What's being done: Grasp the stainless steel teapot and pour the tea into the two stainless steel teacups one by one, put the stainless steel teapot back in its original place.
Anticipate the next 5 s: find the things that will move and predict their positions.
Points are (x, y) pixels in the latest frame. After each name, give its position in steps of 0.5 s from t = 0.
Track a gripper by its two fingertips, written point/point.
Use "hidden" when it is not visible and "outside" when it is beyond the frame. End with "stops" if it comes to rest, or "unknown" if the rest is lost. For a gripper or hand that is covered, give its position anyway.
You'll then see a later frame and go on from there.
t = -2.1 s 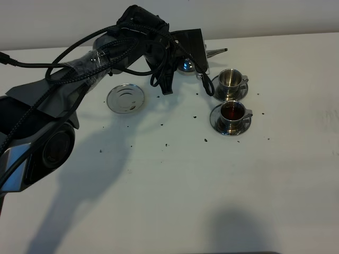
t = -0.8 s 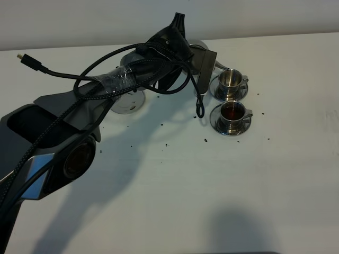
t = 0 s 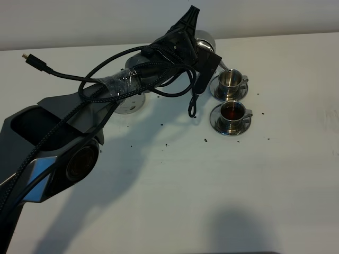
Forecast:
stainless steel teapot: (200, 51) (201, 51) (203, 47) (205, 45) (207, 43) (207, 42) (207, 41) (207, 41) (208, 40) (205, 45) (197, 46)
black robot gripper: (184, 42)/(185, 37) (186, 41)/(188, 36) (190, 35)/(192, 30) (192, 33)/(195, 28) (195, 31)/(198, 26) (195, 29)/(198, 25) (195, 29)/(199, 24) (196, 28)/(199, 24) (196, 28)/(200, 23) (193, 33)/(196, 28) (180, 41)/(180, 36)

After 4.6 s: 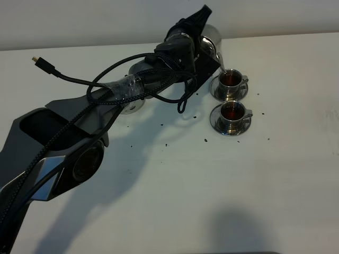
stainless steel teapot: (205, 46) (196, 46) (189, 49) (190, 65) (196, 84) (174, 61) (133, 55) (117, 66) (120, 74) (122, 83) (123, 84)
black robot gripper: (192, 34)/(195, 29) (178, 42)/(178, 37) (166, 53)/(164, 48) (170, 82)/(166, 78) (178, 107)/(172, 103) (160, 88)/(153, 84) (123, 84)/(115, 82) (111, 96)/(102, 93) (116, 102)/(108, 100) (121, 109)/(114, 108) (123, 111)/(116, 109)

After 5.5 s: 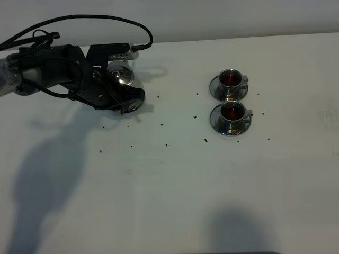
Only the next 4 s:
black robot gripper: (123, 111)/(116, 109) (125, 112)/(117, 110) (125, 110)/(110, 111) (116, 108)/(97, 106) (78, 136)/(55, 134) (32, 218)/(6, 223) outside outside outside

